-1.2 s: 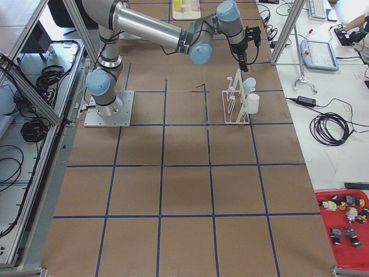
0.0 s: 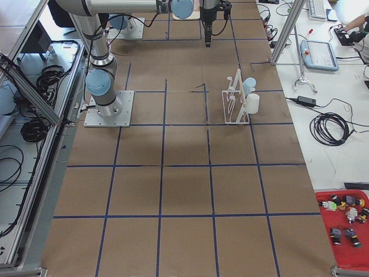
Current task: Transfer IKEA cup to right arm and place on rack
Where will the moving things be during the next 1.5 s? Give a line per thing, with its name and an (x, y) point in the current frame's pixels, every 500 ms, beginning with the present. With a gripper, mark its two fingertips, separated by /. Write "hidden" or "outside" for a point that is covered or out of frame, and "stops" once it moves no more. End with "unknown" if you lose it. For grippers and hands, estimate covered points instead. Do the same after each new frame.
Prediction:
robot's right gripper: (208, 35)/(208, 47) (200, 37)/(199, 48) stops

